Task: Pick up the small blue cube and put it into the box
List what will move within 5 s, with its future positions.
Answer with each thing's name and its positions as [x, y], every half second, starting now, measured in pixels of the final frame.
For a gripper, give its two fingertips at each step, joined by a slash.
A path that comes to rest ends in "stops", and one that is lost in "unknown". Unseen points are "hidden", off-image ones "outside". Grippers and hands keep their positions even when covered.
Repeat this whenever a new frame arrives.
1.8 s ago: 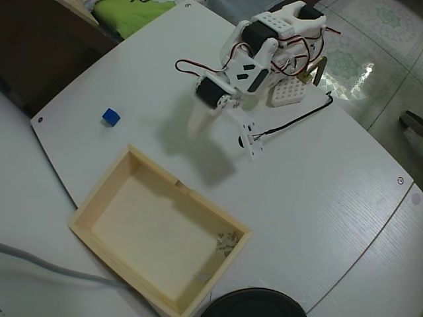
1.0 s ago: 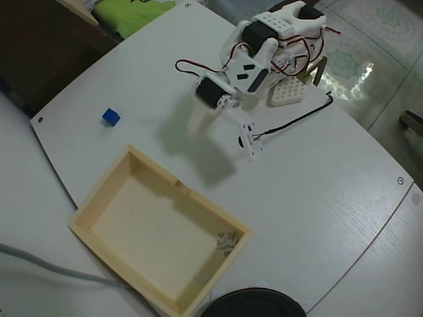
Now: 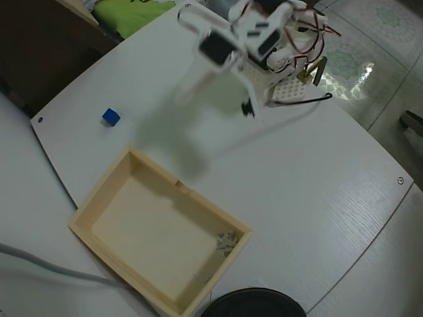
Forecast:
white robot gripper: [178, 100]/[184, 102] [133, 55]/[145, 60] [88, 68]/[99, 70] [72, 97]/[91, 95] [77, 109]/[105, 103] [83, 116]/[114, 109] [91, 119]/[118, 111] [98, 122]/[122, 115] [102, 124]/[126, 118] [99, 122]/[122, 116] [94, 117]/[119, 111]

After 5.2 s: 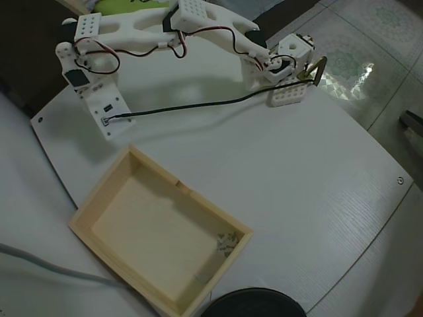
small blue cube: hidden hidden hidden hidden hidden hidden hidden [137, 143] [168, 183] [179, 207] [195, 228]
white robot gripper: [93, 116]/[118, 109] [99, 117]/[121, 111] [106, 118]/[122, 112] [109, 119]/[123, 113] [106, 118]/[119, 112] [100, 115]/[114, 109] [94, 112]/[111, 107] [118, 142]/[140, 134] [154, 189]/[176, 178] [161, 209]/[186, 199] [162, 210]/[187, 199]

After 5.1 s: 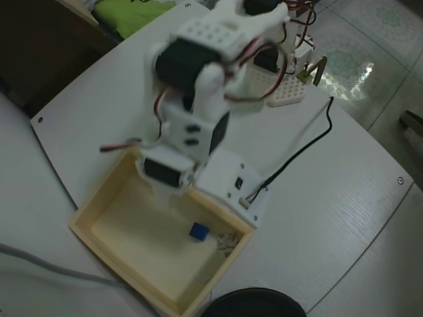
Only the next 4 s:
white robot gripper: [162, 209]/[187, 198] [169, 181]/[188, 173] [176, 152]/[188, 149] [184, 124]/[189, 124] [190, 133]/[195, 133] stops

